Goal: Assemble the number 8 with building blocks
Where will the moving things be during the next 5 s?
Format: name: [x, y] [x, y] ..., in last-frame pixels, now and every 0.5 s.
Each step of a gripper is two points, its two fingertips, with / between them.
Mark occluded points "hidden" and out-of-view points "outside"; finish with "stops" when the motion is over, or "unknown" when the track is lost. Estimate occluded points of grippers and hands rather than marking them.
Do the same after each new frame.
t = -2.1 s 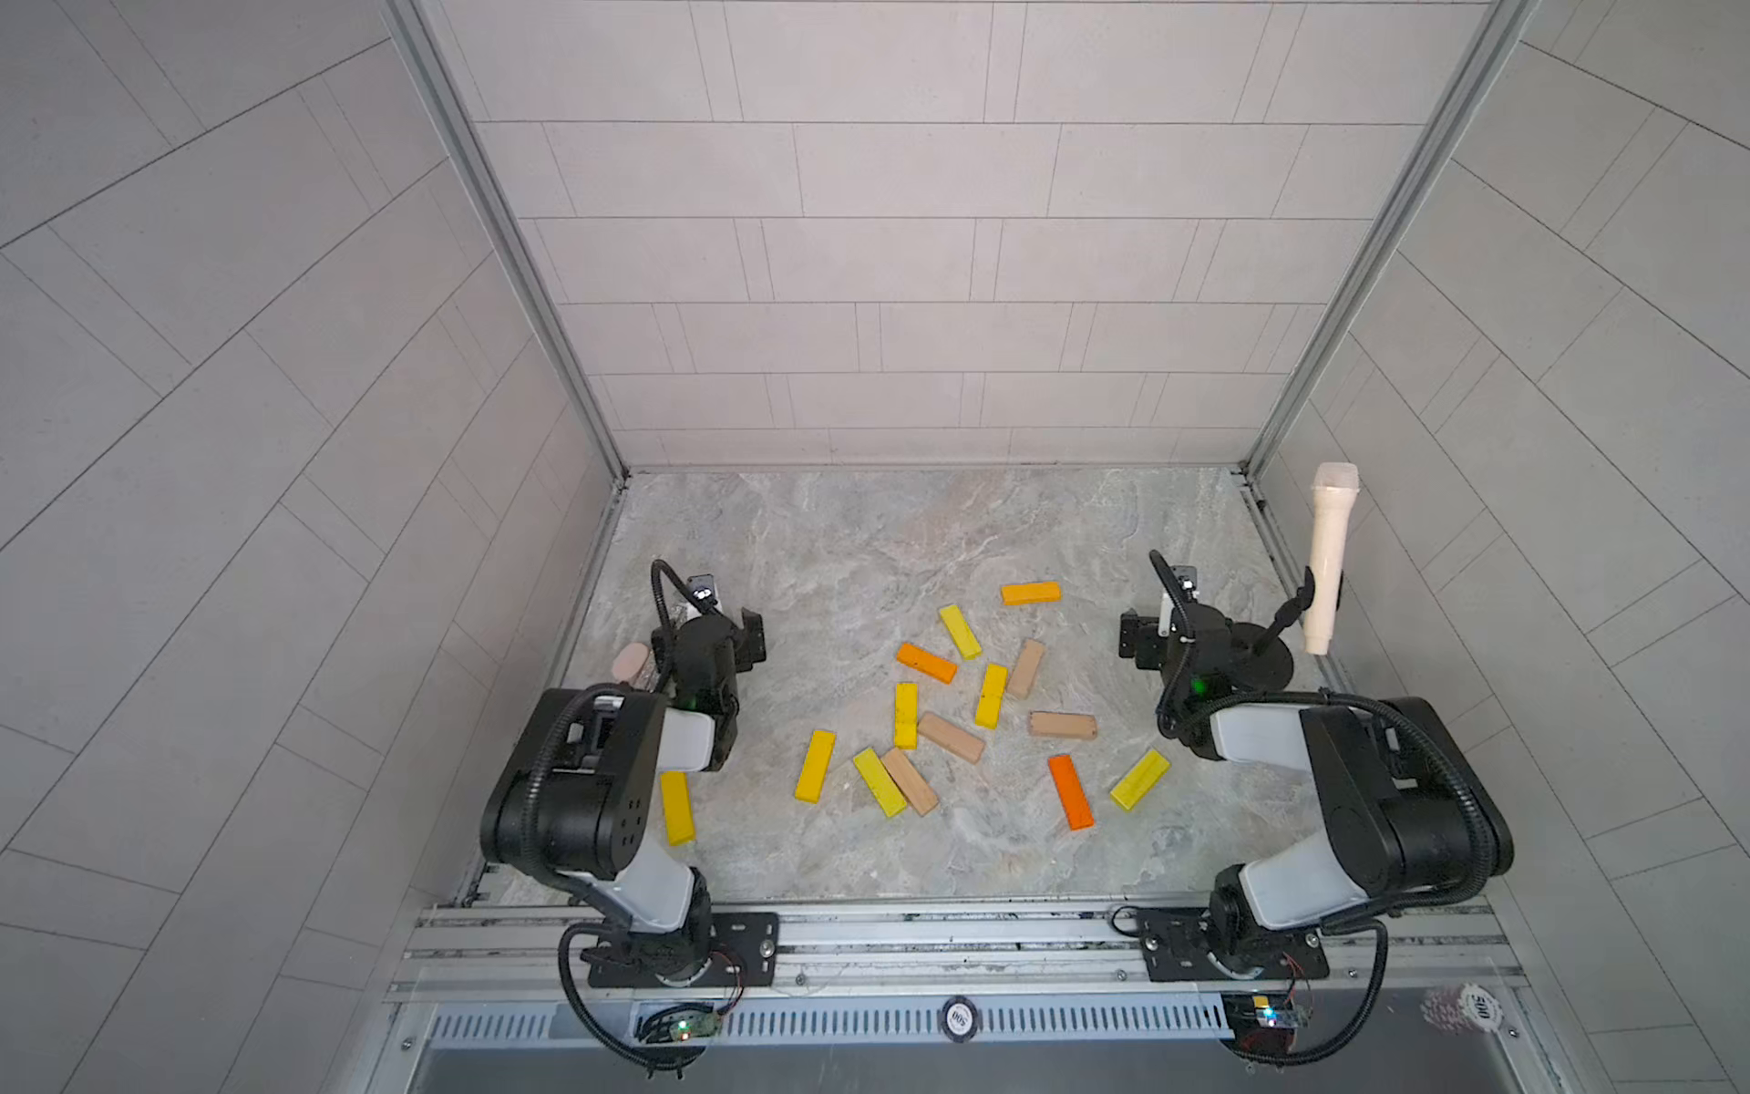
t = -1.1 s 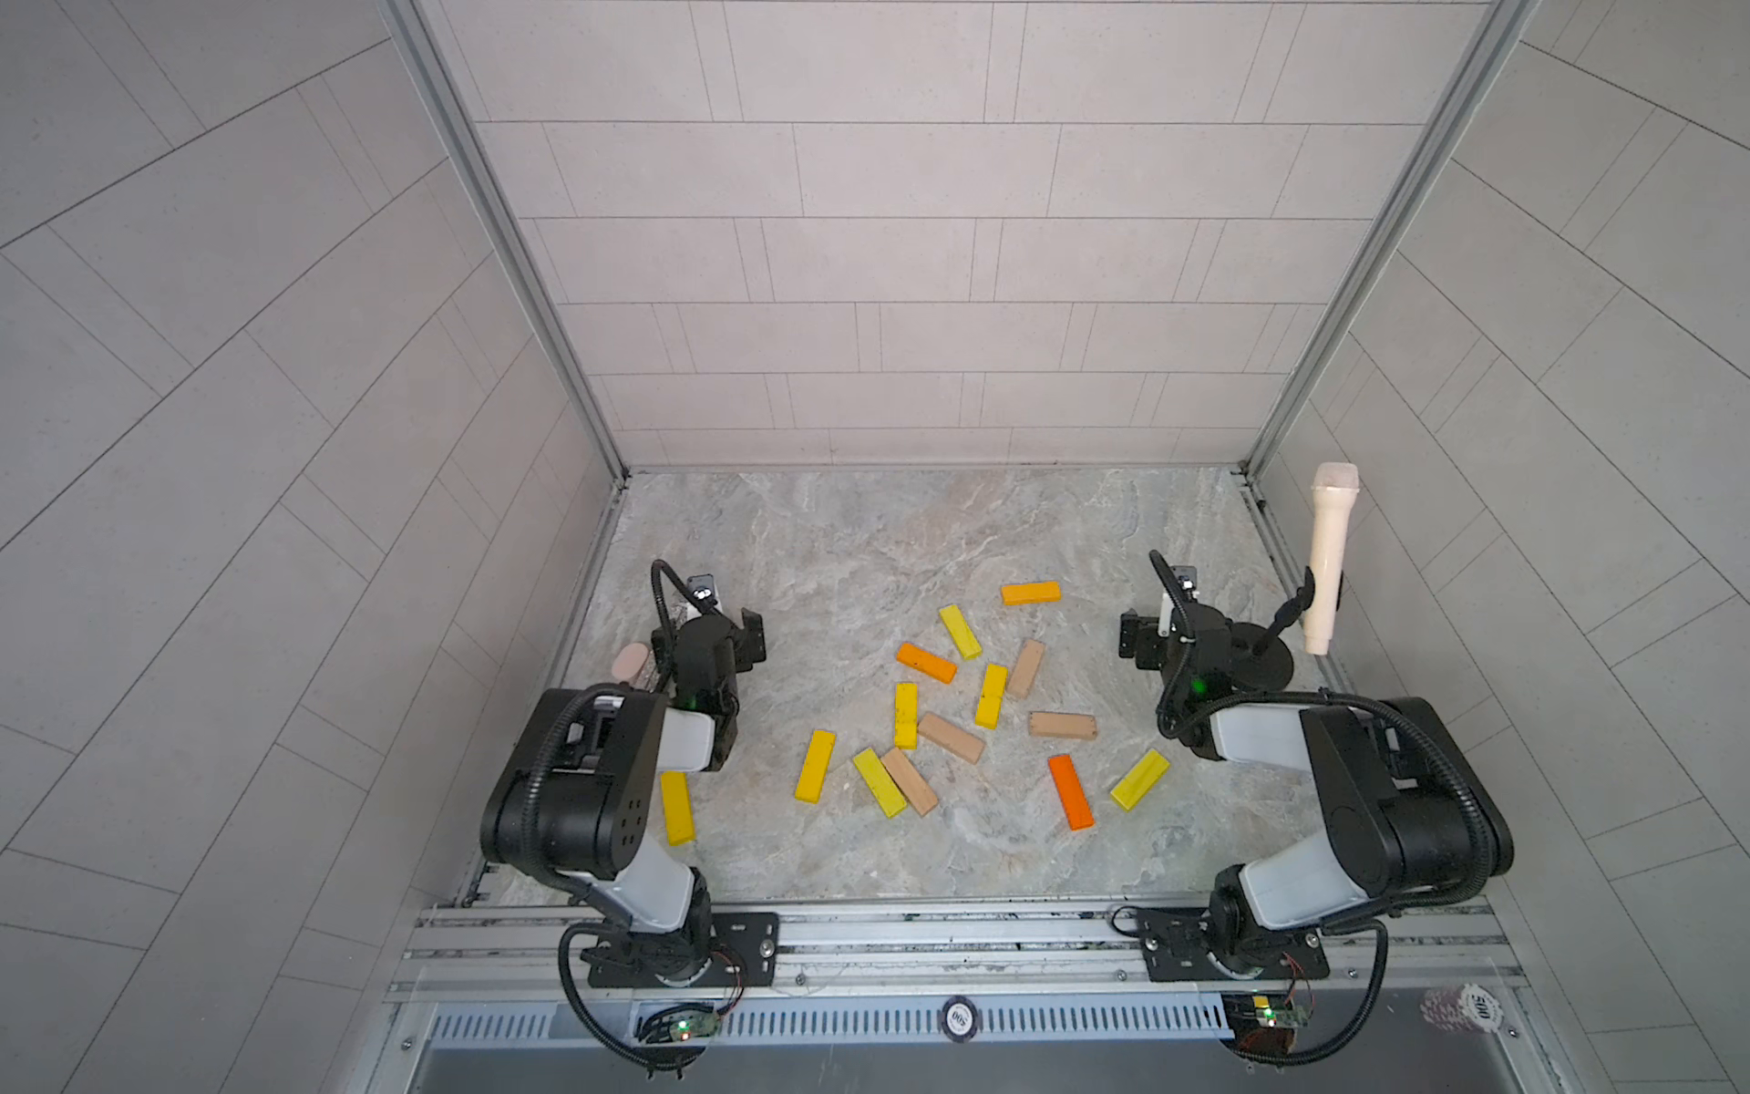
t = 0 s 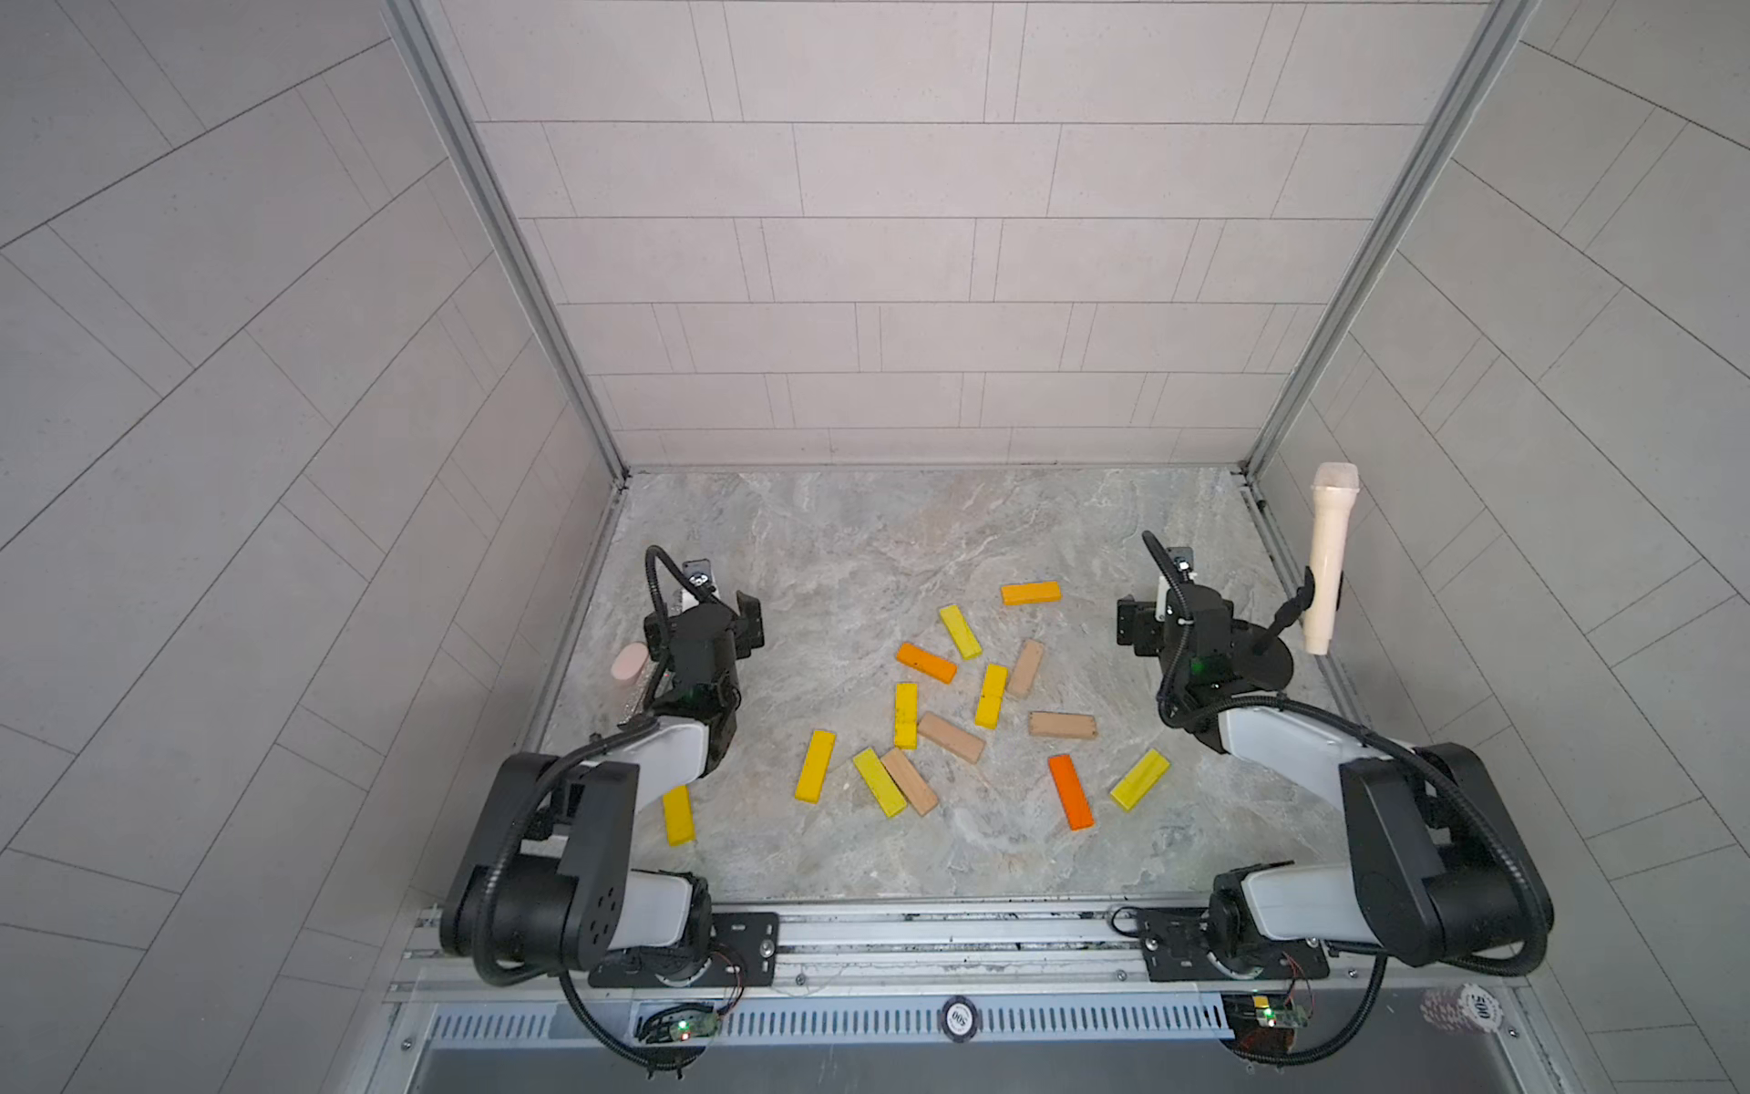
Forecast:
yellow block: [815, 766] [815, 766] [815, 766] [815, 766] [815, 766] [815, 766] [817, 766] [829, 740] [826, 692] [818, 681] [812, 662]
left gripper: [705, 637]/[755, 637] [745, 633]/[796, 633] [785, 688]/[834, 688] [792, 731]/[842, 732] [791, 751]/[843, 754] [793, 759]/[845, 762] [802, 760]/[836, 763] [813, 734]/[845, 737] [809, 686]/[842, 686] [804, 676]/[834, 676] [796, 656]/[826, 656]
right gripper: [1124, 637]/[1173, 637] [1110, 638]/[1162, 639] [1092, 676]/[1142, 679] [1095, 694]/[1144, 697] stops

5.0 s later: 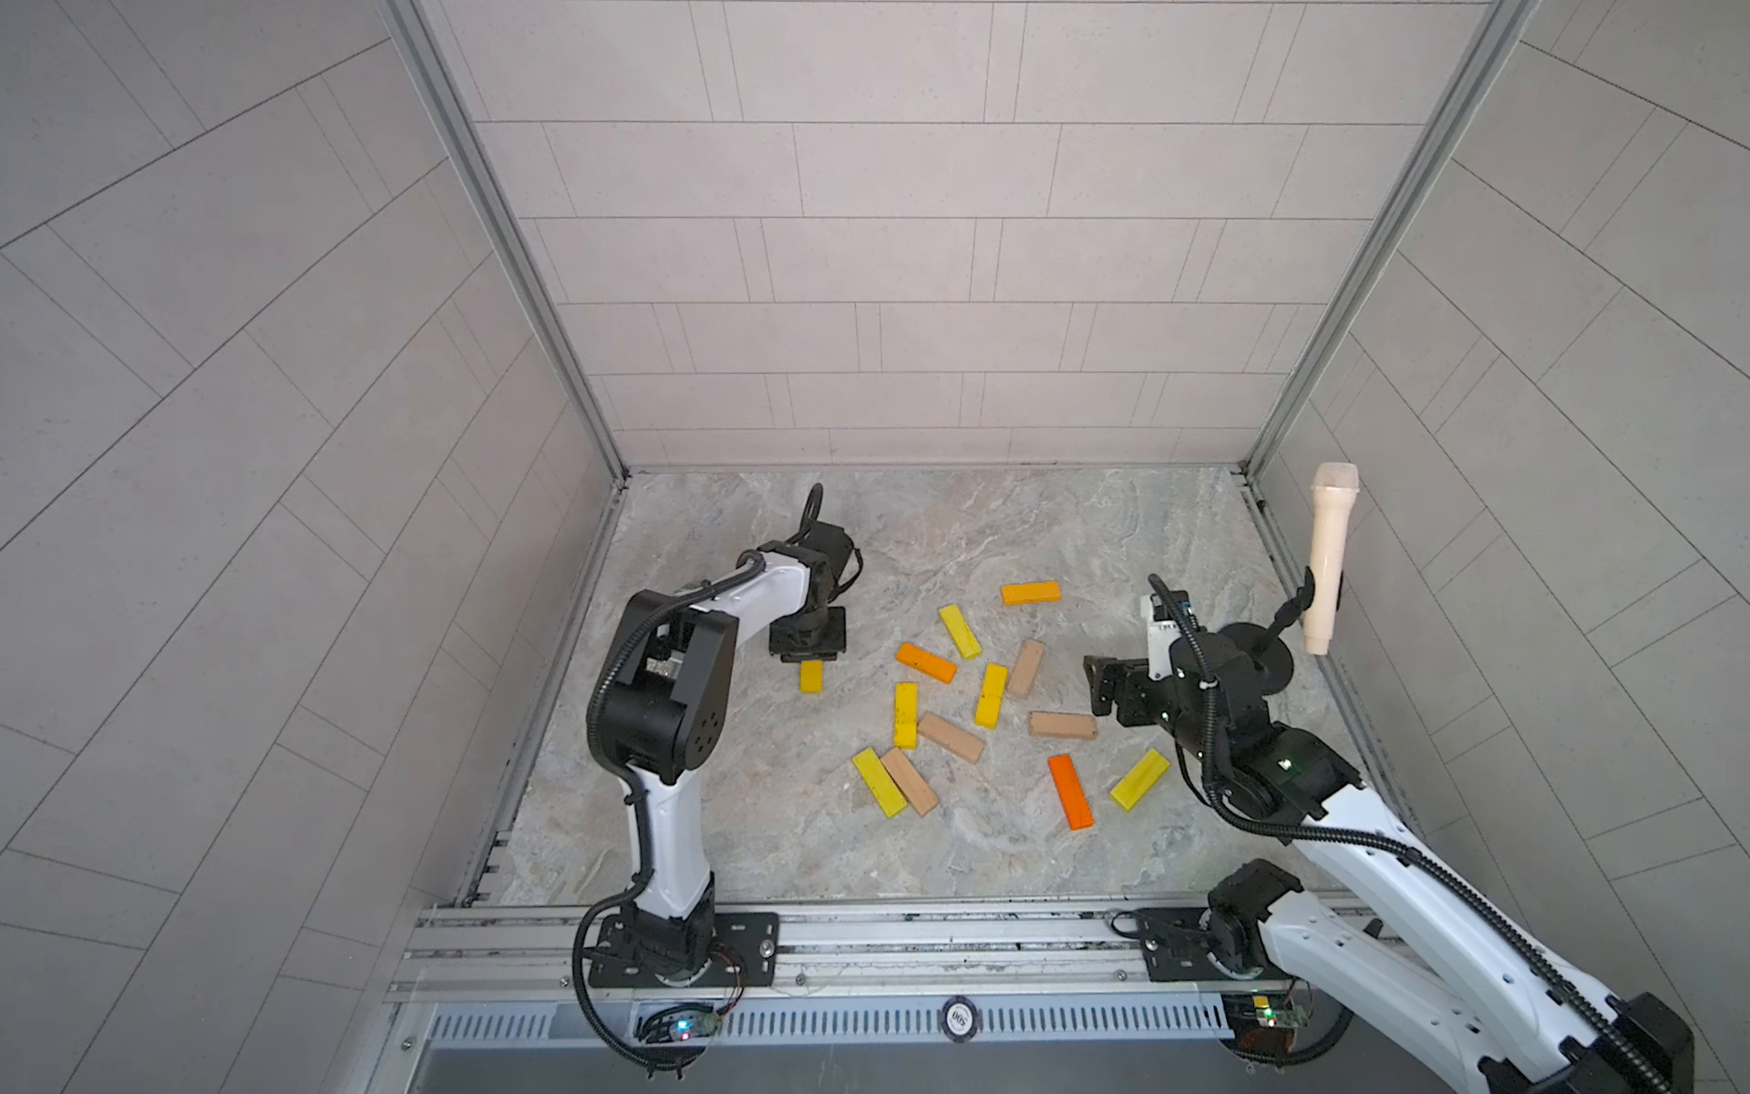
right gripper: [1094, 703]/[1143, 706] [1094, 703]/[1143, 706] [1091, 706]/[1140, 706] [1039, 695]/[1083, 684] [996, 683]/[1039, 669] [972, 672]/[1014, 656] [953, 661]/[994, 644] [942, 652]/[981, 633] [945, 651]/[981, 632] [948, 649]/[977, 632] [933, 645]/[960, 629]

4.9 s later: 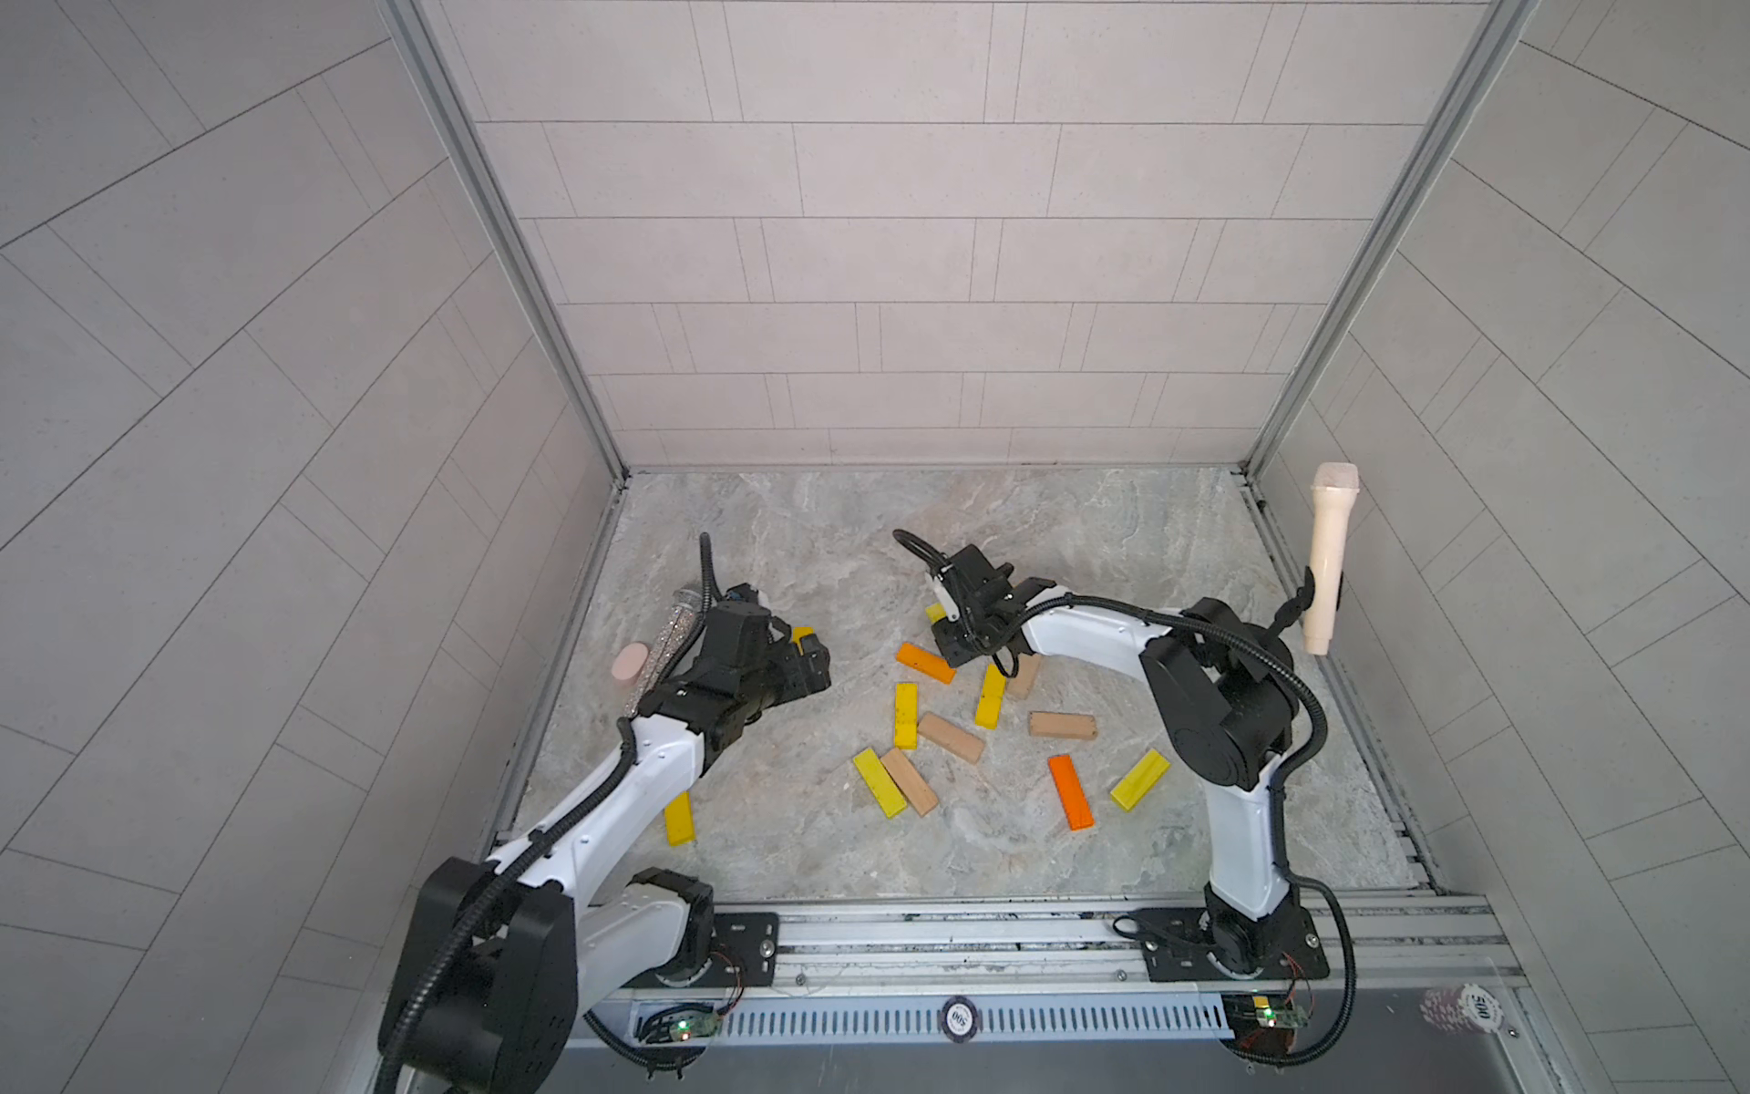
lemon-yellow block: [949, 626] [906, 624] [870, 642] [857, 656] [856, 659] [856, 659] [858, 657] [859, 656] [856, 654] [851, 646] [847, 642]
left gripper: [787, 686]/[828, 670] [783, 691]/[818, 668] [777, 692]/[808, 666] [770, 694]/[800, 666] [768, 697]/[798, 671] [772, 697]/[802, 673] [779, 685]/[809, 660] [790, 667]/[820, 645] [794, 658]/[824, 636] [798, 649]/[828, 625] [798, 648]/[831, 623]
right gripper: [941, 645]/[968, 629] [902, 645]/[929, 627] [867, 664]/[892, 643] [856, 676]/[879, 655] [852, 680]/[881, 653] [852, 683]/[883, 653] [866, 680]/[883, 646] [875, 676]/[883, 640] [863, 673]/[871, 639] [854, 666]/[863, 630] [850, 661]/[859, 626]

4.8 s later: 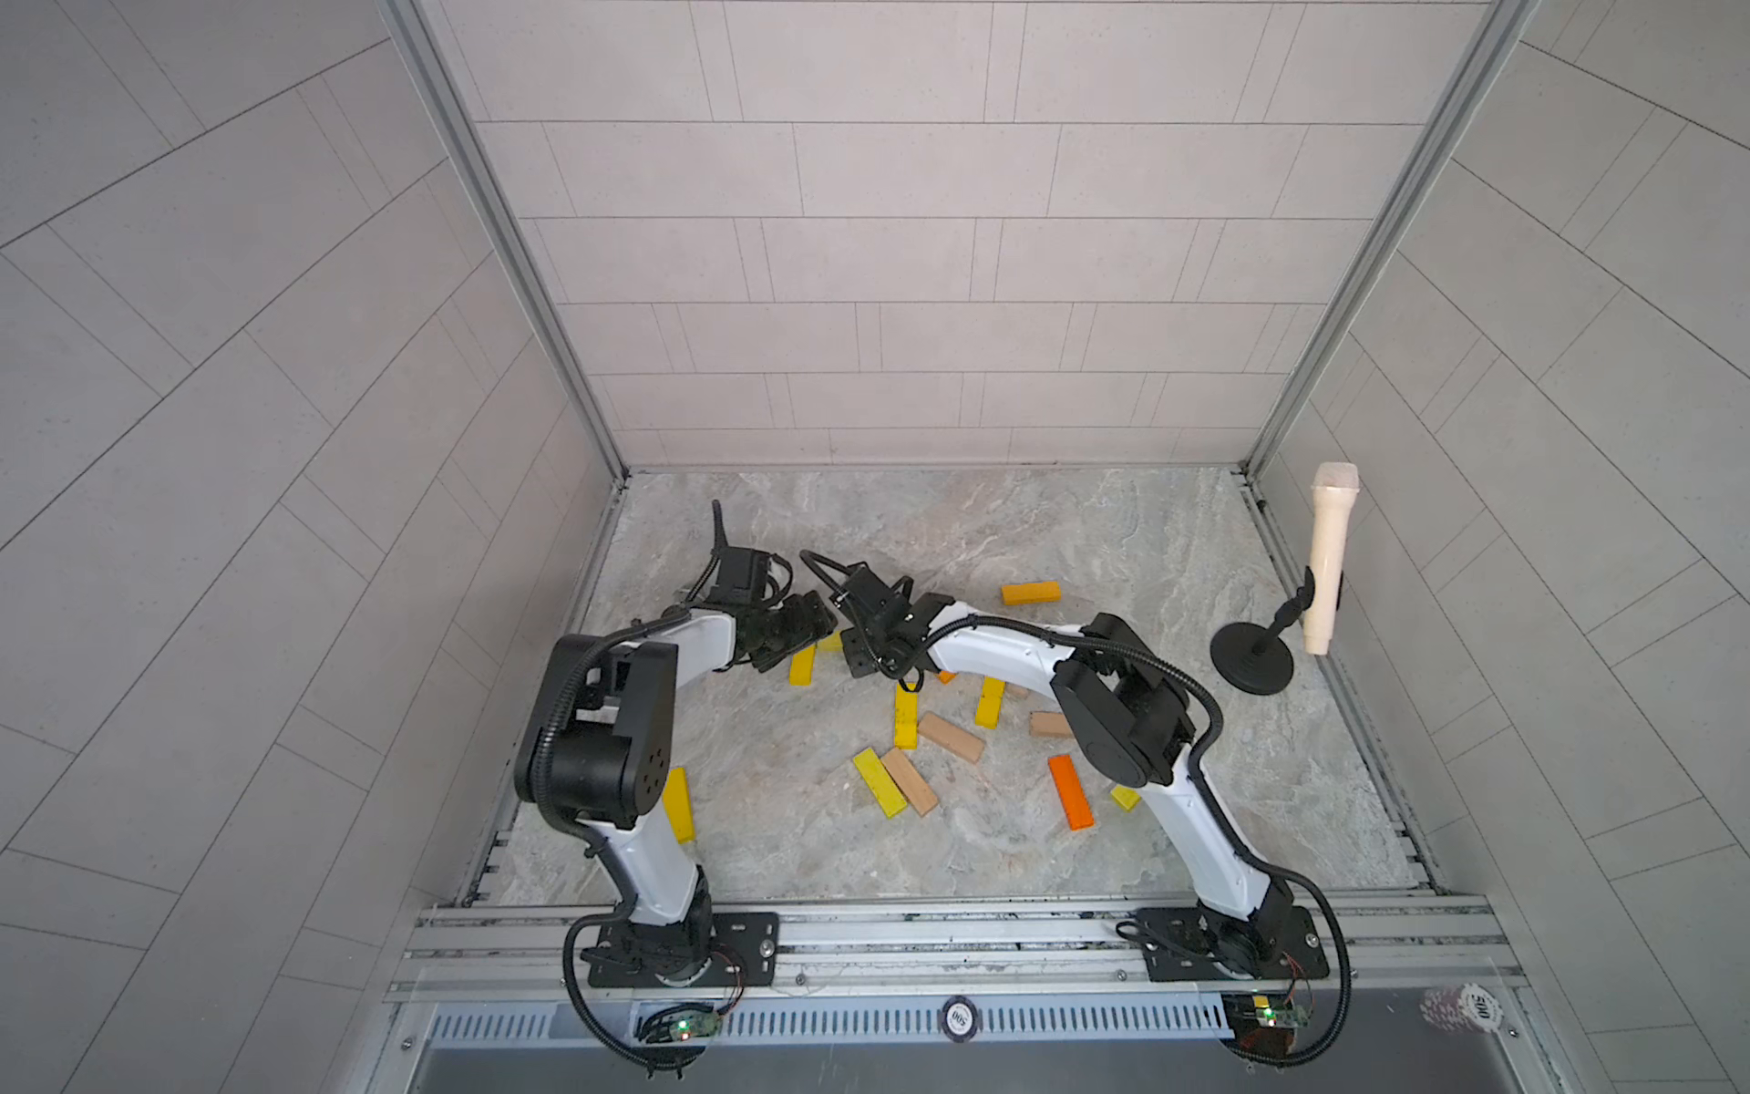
left gripper: [798, 648]/[831, 624] [798, 648]/[831, 622] [800, 647]/[831, 621] [801, 640]/[831, 616] [801, 635]/[831, 610] [801, 635]/[831, 610] [801, 633]/[831, 608] [799, 637]/[828, 610] [797, 665]/[824, 637] [796, 693]/[823, 665] [795, 705]/[822, 673]
right gripper: [850, 662]/[859, 626] [849, 660]/[859, 625] [848, 659]/[859, 624] [848, 658]/[859, 622] [848, 656]/[859, 621] [848, 656]/[859, 621] [846, 654]/[857, 619] [850, 672]/[861, 636] [879, 700]/[892, 665] [911, 708]/[927, 674] [923, 705]/[943, 672]

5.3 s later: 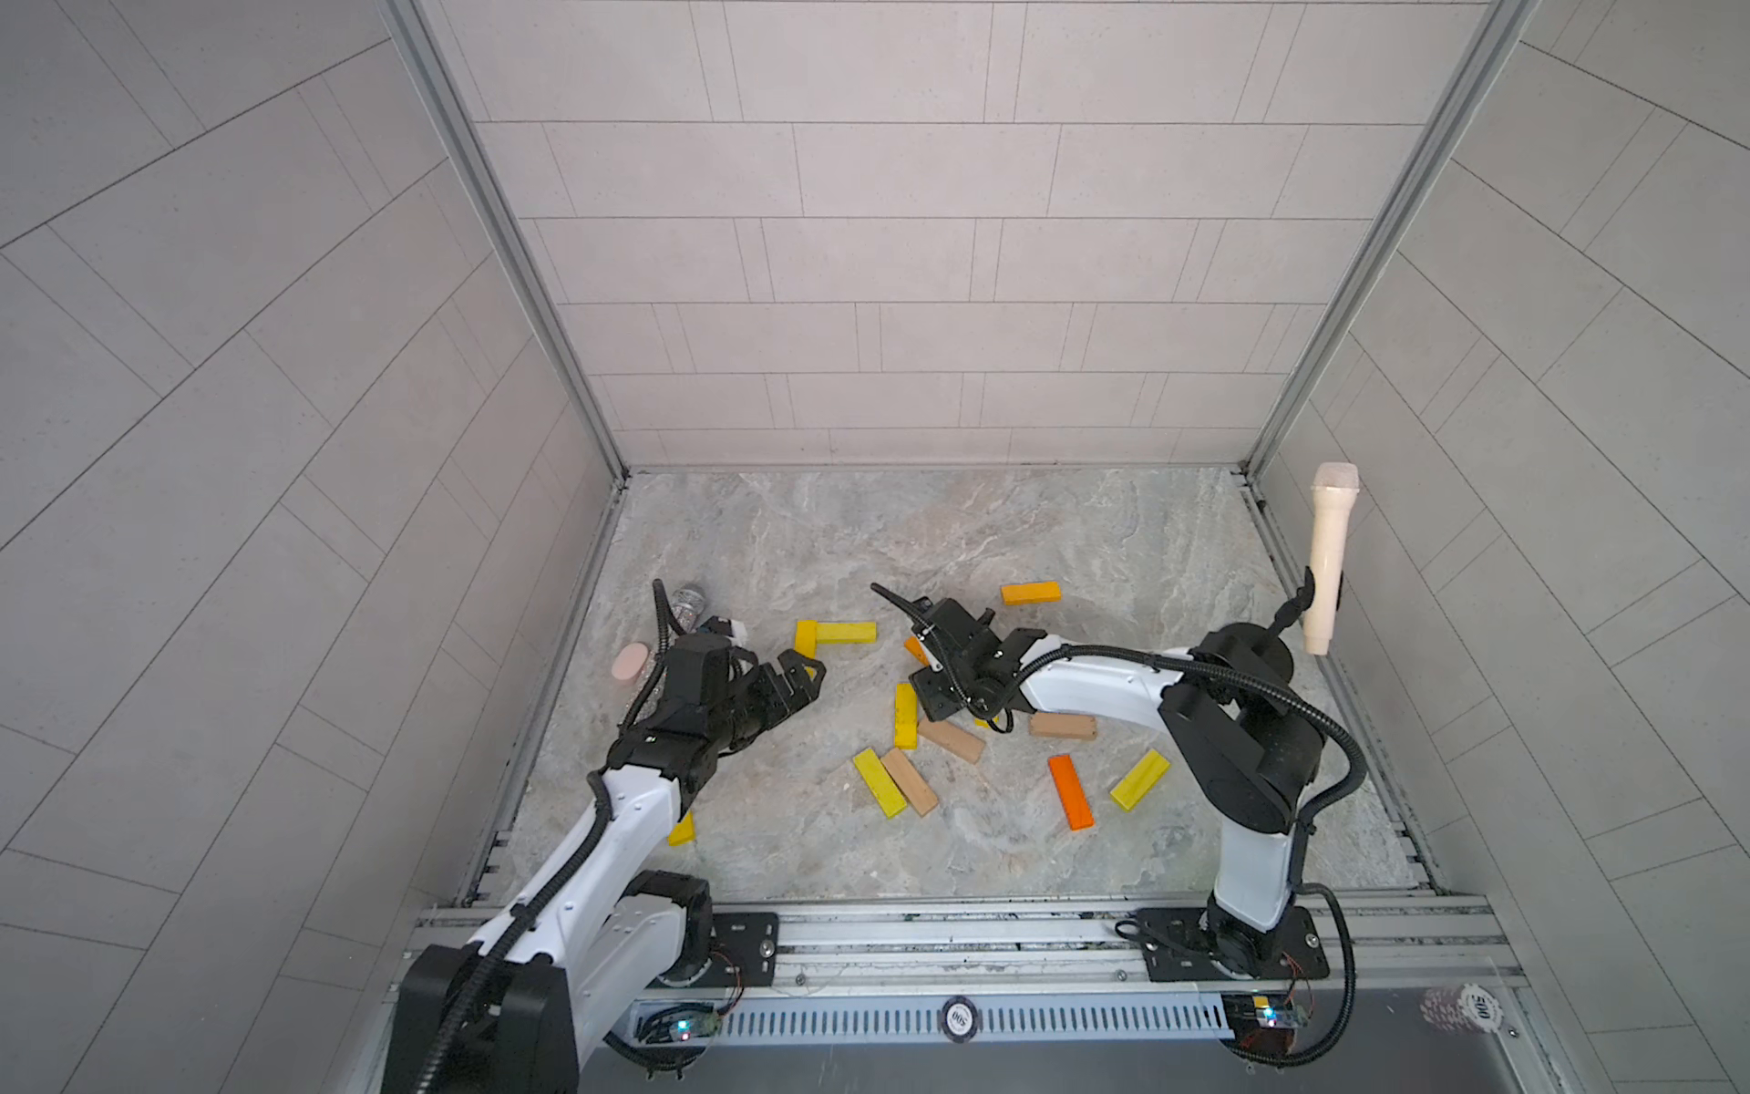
orange block: [927, 662] [922, 655] [918, 650] [916, 649] [919, 654] [914, 664] [890, 674] [865, 685] [850, 691] stops
left gripper: [793, 703]/[820, 670] [793, 703]/[820, 670] [793, 703]/[820, 670] [793, 703]/[820, 670] [792, 701]/[819, 668] [787, 699]/[812, 667] [777, 703]/[800, 672] [768, 706]/[787, 678] stops
right gripper: [922, 703]/[943, 670] [918, 696]/[943, 665] [914, 683]/[940, 656] [911, 669]/[935, 647] [914, 671]/[937, 649] [909, 680]/[930, 658] [883, 690]/[905, 668] [858, 700]/[879, 678] [848, 705]/[867, 682] [861, 703]/[873, 677] [873, 701]/[881, 671]

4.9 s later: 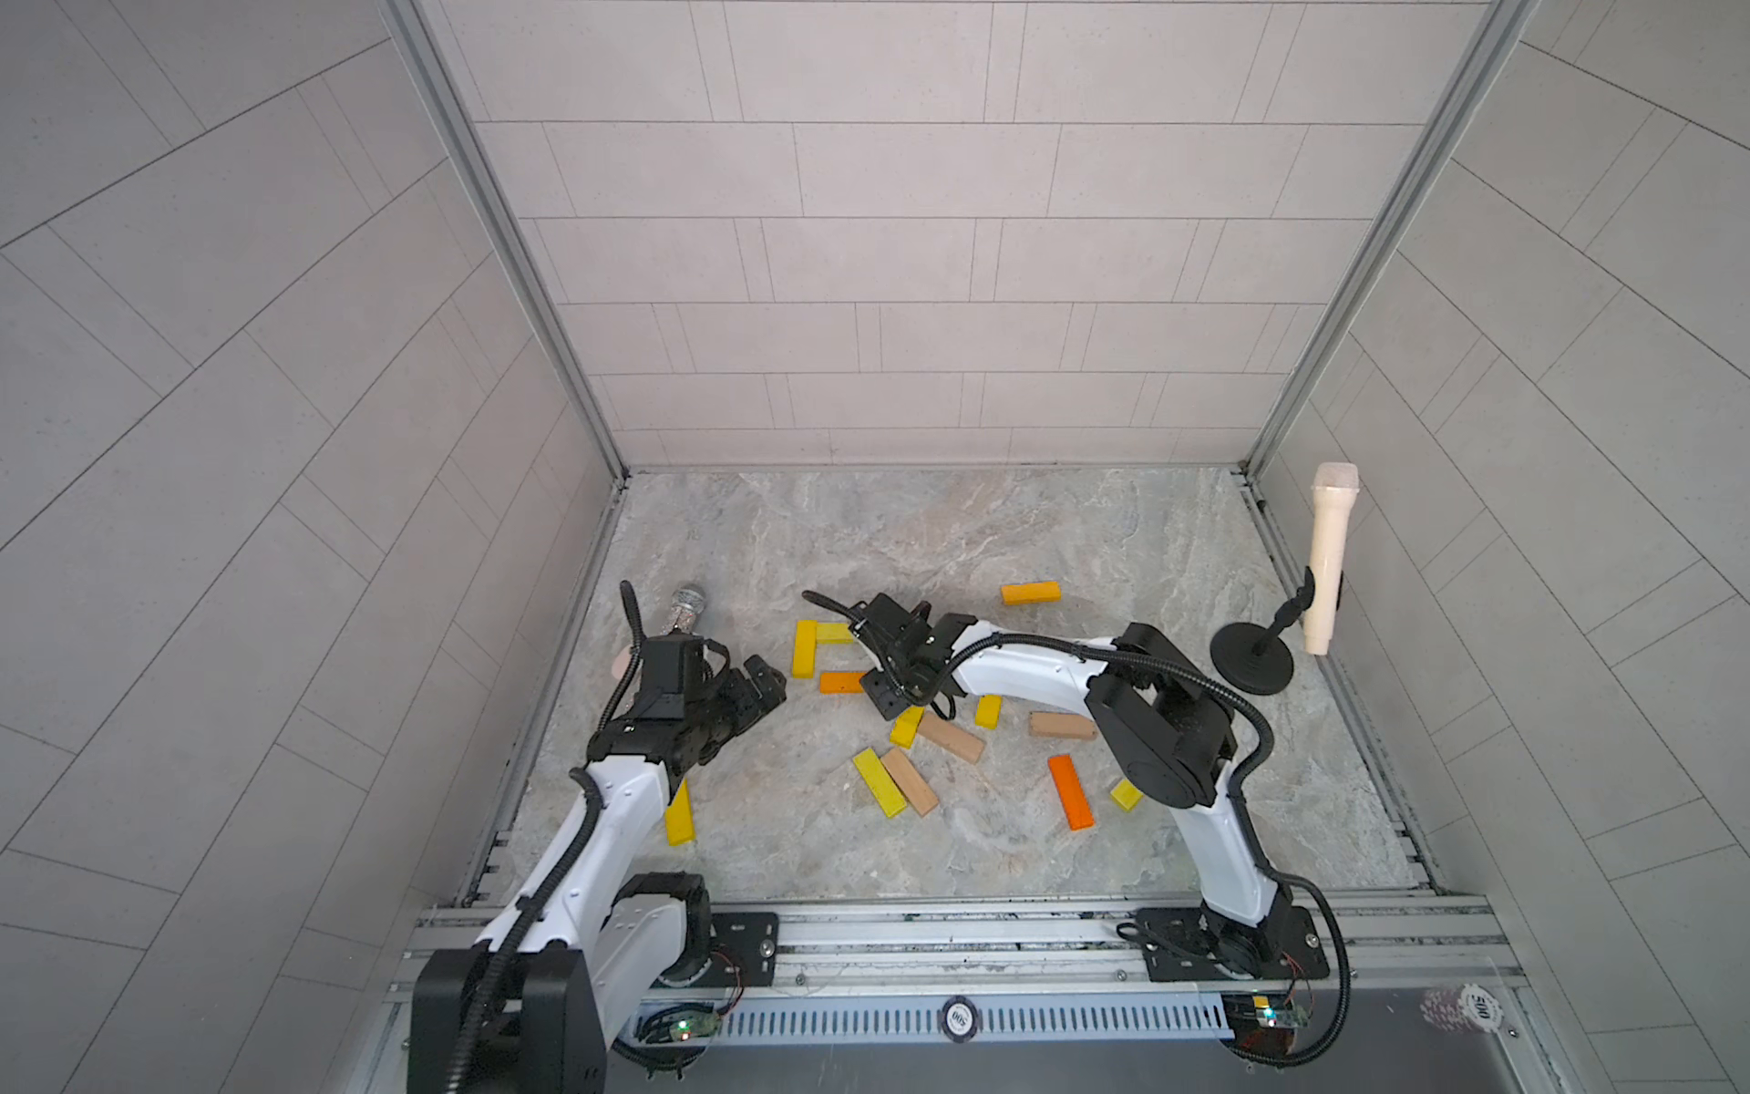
left gripper: [766, 708]/[785, 684] [772, 699]/[789, 674] [778, 688]/[795, 663] [784, 675]/[800, 648] stops

